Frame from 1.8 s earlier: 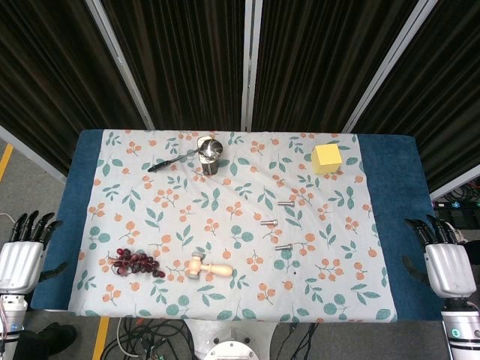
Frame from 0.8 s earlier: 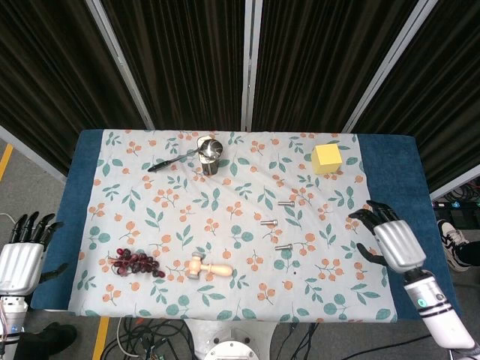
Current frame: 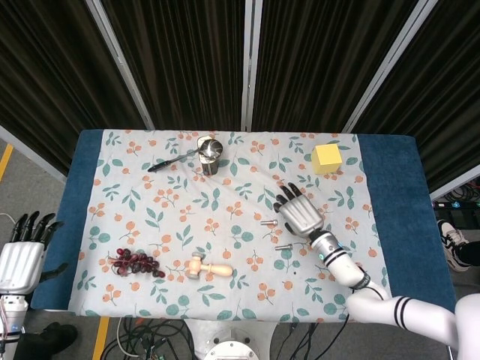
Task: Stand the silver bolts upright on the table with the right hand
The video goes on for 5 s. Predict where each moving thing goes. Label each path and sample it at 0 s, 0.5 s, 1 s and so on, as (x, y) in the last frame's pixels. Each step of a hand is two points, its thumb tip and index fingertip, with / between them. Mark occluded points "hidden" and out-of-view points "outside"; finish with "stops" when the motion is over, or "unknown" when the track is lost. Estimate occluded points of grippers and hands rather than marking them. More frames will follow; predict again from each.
silver bolt: (269, 223) hidden hidden hidden (254, 223) stops
left robot hand: (67, 264)/(64, 222) (66, 266)/(61, 225) (64, 267)/(58, 227) (64, 268)/(58, 227) stops
right robot hand: (286, 223)/(276, 211) (277, 226)/(264, 212) (269, 227)/(255, 214) (265, 227)/(254, 217) (257, 227)/(251, 222) (253, 227)/(250, 223) (254, 227)/(250, 220) (265, 220)/(256, 208) (285, 206)/(277, 194) stops

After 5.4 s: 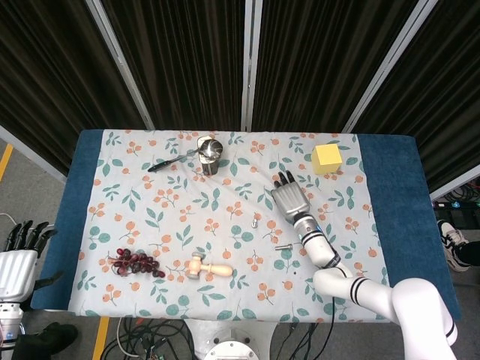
right robot hand: (283, 208)/(274, 196) (275, 205)/(273, 201) (277, 206)/(275, 202) (277, 207)/(271, 197) (289, 229)/(278, 217) (283, 250)/(273, 240) (283, 251)/(271, 241) (283, 251)/(272, 243) (284, 251)/(278, 245) (285, 250)/(282, 246) (286, 249)/(283, 245)

